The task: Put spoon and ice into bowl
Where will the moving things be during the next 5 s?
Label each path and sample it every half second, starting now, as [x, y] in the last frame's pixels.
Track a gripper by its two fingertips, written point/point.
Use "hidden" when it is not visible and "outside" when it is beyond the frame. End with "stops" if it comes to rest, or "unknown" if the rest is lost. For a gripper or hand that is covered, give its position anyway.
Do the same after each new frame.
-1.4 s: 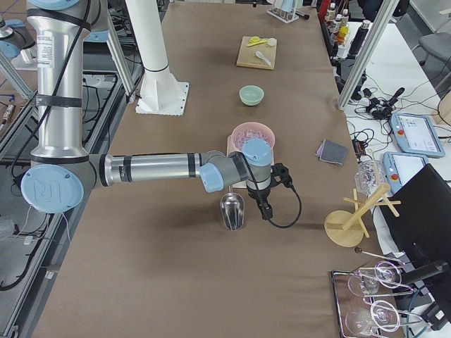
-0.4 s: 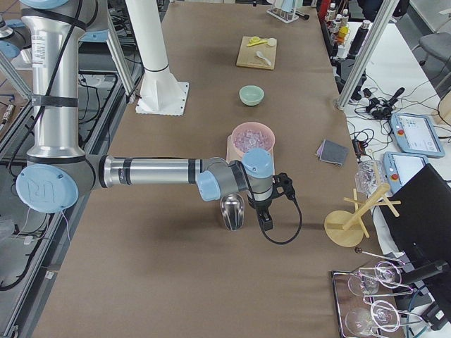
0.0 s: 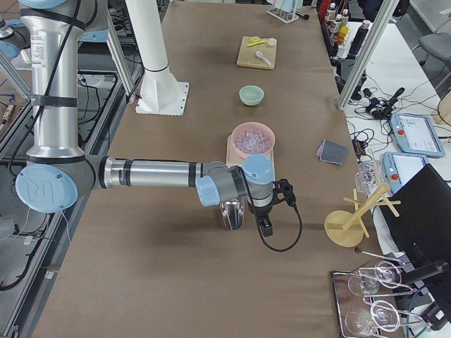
robot's left gripper: outside/[251, 2] outside/[251, 1] outside/[254, 1] outside outside/[265, 3] [272, 17]/[266, 22] [270, 41]/[262, 46] [271, 51]/[263, 55] [268, 55]/[261, 58] [265, 58]/[259, 61] [262, 61]/[261, 61]
robot's right gripper: [257, 211]/[265, 233] [259, 210]/[268, 232] [261, 209]/[269, 231] [266, 203]/[274, 225] [280, 174]/[285, 194] [278, 136]/[282, 154] [269, 122]/[275, 138] [264, 116]/[270, 131] stops

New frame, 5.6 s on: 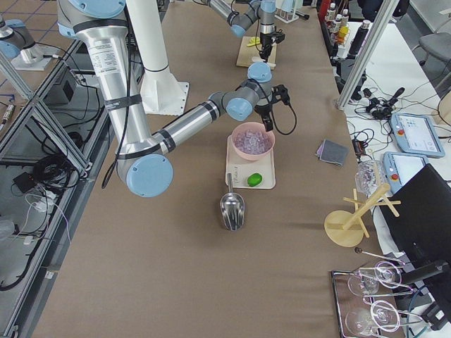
white ceramic spoon: [262, 61] [264, 71] [266, 81] [265, 87] [264, 92] [262, 96] [258, 96] stops
clear ice cube: [253, 143] [253, 143] [253, 143] [253, 143] [253, 143] [253, 143] [253, 143] [253, 140] [252, 119] [251, 99] [251, 88]
robot's left gripper: [264, 64]/[263, 65] [263, 74]/[263, 74] [264, 84]/[264, 85] [265, 90]/[265, 91] [265, 91]/[265, 91] [267, 86]/[264, 92] [268, 84]/[265, 91] [272, 81]/[269, 87] [272, 57]/[269, 62] [268, 35]/[264, 39] [263, 29]/[258, 33]
robot's right gripper: [262, 116]/[268, 131] [258, 119]/[264, 132] [254, 122]/[261, 135] [251, 129]/[256, 141] [248, 133]/[253, 144] [249, 136]/[253, 144] [250, 138]/[253, 144] [252, 138]/[253, 141] [257, 117]/[258, 121] [254, 89]/[255, 92] [251, 84]/[252, 88]

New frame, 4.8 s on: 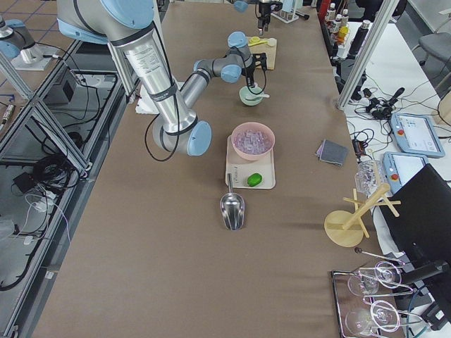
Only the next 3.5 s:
clear ice cube: [251, 88] hidden hidden [247, 96] stops
robot's left gripper: [264, 31]/[259, 35] [262, 29]/[258, 33] [265, 25]/[262, 30] [268, 10]/[266, 16] [268, 3]/[267, 9] [264, 2]/[263, 7] [260, 2]/[260, 8] [256, 2]/[256, 7]
robot's right gripper: [253, 84]/[253, 87] [250, 83]/[250, 89] [256, 98]/[258, 111] [275, 145]/[281, 162] [279, 186]/[289, 206] [280, 203]/[290, 225] [279, 210]/[288, 232] [275, 213]/[284, 235]

